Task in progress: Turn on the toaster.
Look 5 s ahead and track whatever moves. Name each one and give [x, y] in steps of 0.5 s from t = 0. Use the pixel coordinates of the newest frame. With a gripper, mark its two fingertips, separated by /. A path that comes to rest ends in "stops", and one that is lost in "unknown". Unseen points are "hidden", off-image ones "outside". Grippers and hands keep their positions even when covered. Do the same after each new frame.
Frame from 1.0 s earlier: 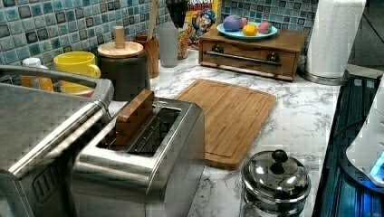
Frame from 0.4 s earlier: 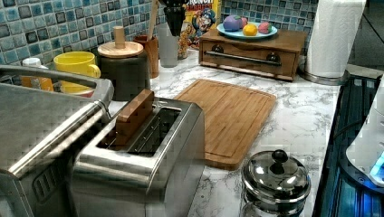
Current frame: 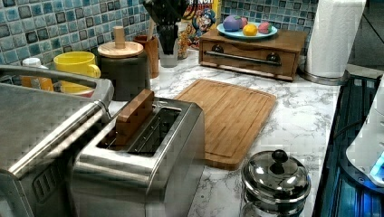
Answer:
brown toy bread slice: [135, 121] [135, 121] [135, 121] [135, 121] [135, 121] [135, 124] [134, 129] [131, 137] stops
black robot gripper: [168, 55]/[170, 52] [174, 79]/[175, 76] [175, 84]/[176, 82] [174, 85]/[175, 83] [175, 95]/[176, 92] [175, 106]/[177, 104] [175, 113]/[176, 110] [172, 123]/[173, 121] [171, 128]/[172, 125] stops

